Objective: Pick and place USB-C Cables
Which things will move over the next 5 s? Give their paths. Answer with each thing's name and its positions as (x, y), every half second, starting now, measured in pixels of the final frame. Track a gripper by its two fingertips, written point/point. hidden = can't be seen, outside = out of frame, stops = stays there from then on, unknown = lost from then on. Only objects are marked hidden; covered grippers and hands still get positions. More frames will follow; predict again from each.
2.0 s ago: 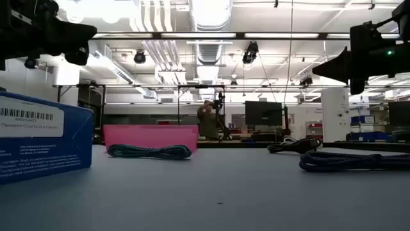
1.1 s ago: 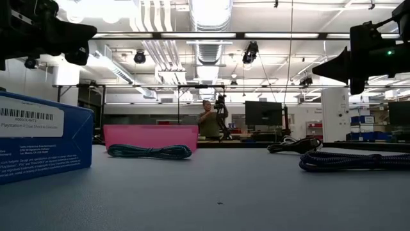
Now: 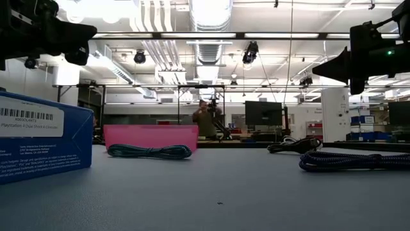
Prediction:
robot's left gripper: (96, 36)/(96, 36) (96, 36)/(96, 36) (96, 36)/(96, 36) outside outside (100, 6)/(100, 6) (143, 27)/(143, 26) (158, 60)/(158, 60) (155, 58)/(155, 57) (153, 54)/(153, 54) (151, 56)/(151, 56)
robot's right gripper: (314, 81)/(314, 81) (313, 77)/(313, 77) (319, 53)/(319, 53) (321, 36)/(321, 36) (302, 16)/(302, 16) (290, 18)/(290, 18) (278, 18)/(278, 18) (276, 57)/(276, 57) (302, 101)/(302, 101) (287, 111)/(288, 111) (283, 118)/(294, 120)

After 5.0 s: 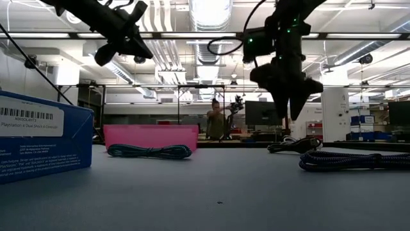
black coiled cable: (294, 146) (294, 146) (293, 146) (282, 137) (240, 84) (216, 42) (204, 23) (193, 9) (192, 14) (191, 24) (190, 28)
robot's left gripper: (151, 56)/(151, 56) (151, 55)/(151, 55) (152, 53)/(152, 53) (152, 53)/(152, 53) (161, 33)/(161, 33) (165, 2)/(166, 2) outside outside (191, 21)/(194, 6) (193, 19)/(195, 4) (194, 19)/(195, 8)
robot's right gripper: (283, 118)/(294, 120) (278, 143)/(289, 143) (281, 154)/(286, 153) (279, 147)/(280, 147) (228, 80)/(229, 81) (210, 34)/(211, 35) (200, 7)/(200, 8) outside outside/(189, 1) (184, 11)/(184, 12) (183, 11)/(183, 12)

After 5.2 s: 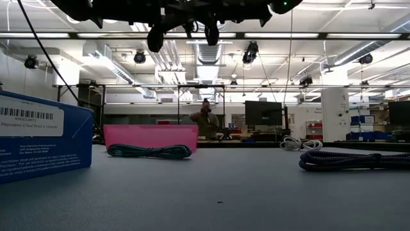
black coiled cable: (190, 28) (189, 29) (175, 39) (152, 58) (149, 89) (143, 114) hidden hidden hidden hidden hidden
robot's left gripper: (194, 16)/(194, 12) (194, 17)/(194, 15) (186, 40)/(186, 39) (155, 59)/(155, 58) (149, 97)/(149, 97) (140, 123)/(140, 123) (140, 126)/(142, 126) (138, 136)/(139, 136) (136, 137)/(141, 137) (137, 134)/(142, 134) (146, 97)/(151, 96)
robot's right gripper: (183, 10)/(183, 12) (184, 4)/(184, 16) (199, 9)/(200, 20) outside/(218, 7) outside outside/(230, 1) outside/(231, 3) outside/(231, 4) outside/(232, 5) outside/(233, 6) (236, 26)/(240, 32)

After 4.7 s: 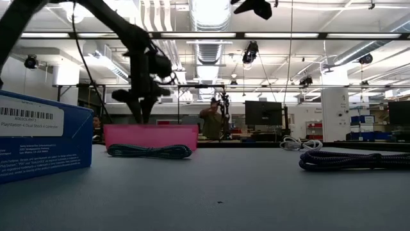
white coiled cable: (301, 144) (301, 144) (301, 144) (301, 144) (301, 144) (302, 144) (303, 143) (300, 139) (272, 95) (245, 52) (233, 30)
robot's left gripper: (139, 122)/(144, 121) (151, 81)/(156, 79) (162, 64)/(166, 61) (163, 63)/(167, 60) (163, 63)/(168, 60) (164, 63)/(168, 60) (169, 59)/(173, 56) (174, 55)/(178, 52) (175, 54)/(179, 50) (194, 27)/(195, 20) (211, 12)/(211, 5)
robot's right gripper: (232, 6)/(235, 14) (240, 44)/(244, 49) (266, 90)/(273, 92) (289, 115)/(300, 117) (302, 137)/(314, 138) (308, 149)/(320, 150) (313, 150)/(316, 150) (308, 143)/(309, 143) (269, 103)/(270, 104) (232, 48)/(233, 48) (228, 33)/(228, 34)

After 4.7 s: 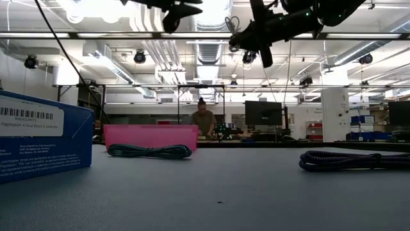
white coiled cable: (234, 34) (232, 27) (231, 21) (229, 14) (230, 15) (230, 15) (230, 15) (226, 21) (210, 50) (179, 62) (169, 79)
robot's left gripper: (201, 11)/(201, 4) (216, 11)/(216, 3) (220, 13)/(220, 6) (223, 16)/(223, 8) (227, 16)/(228, 9) (231, 17)/(232, 10) (231, 17)/(232, 15) (231, 18)/(231, 17) (211, 51)/(211, 50) (174, 70)/(174, 70) (172, 74)/(172, 74)
robot's right gripper: (231, 44)/(231, 44) (226, 24)/(226, 24) (225, 21)/(225, 22) (225, 22)/(225, 22) (225, 23)/(225, 23) (225, 24)/(225, 25) (225, 25)/(225, 26) (226, 23)/(227, 31) (238, 18)/(239, 29) (239, 10)/(241, 19) outside/(239, 5)

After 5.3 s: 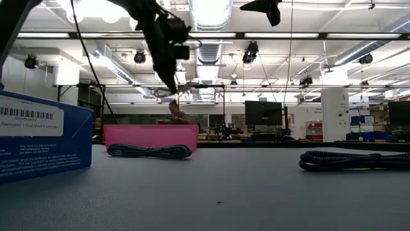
white coiled cable: (171, 90) (169, 109) (168, 119) hidden hidden hidden hidden hidden hidden hidden hidden
robot's left gripper: (174, 92)/(174, 92) (173, 112)/(172, 112) (168, 123)/(168, 123) (170, 126)/(170, 126) (162, 137)/(161, 137) (162, 140)/(162, 140) (160, 143)/(159, 143) (160, 142)/(158, 143) (165, 116)/(163, 116) (170, 74)/(170, 71) (146, 97)/(138, 92)
robot's right gripper: outside/(240, 7) (240, 3)/(242, 12) (240, 3)/(242, 12) (239, 3)/(242, 13) (240, 4)/(242, 13) (240, 5)/(242, 14) (240, 5)/(242, 13) (240, 6)/(243, 15) (242, 9)/(245, 19) (246, 12)/(251, 23) (246, 13)/(250, 23)

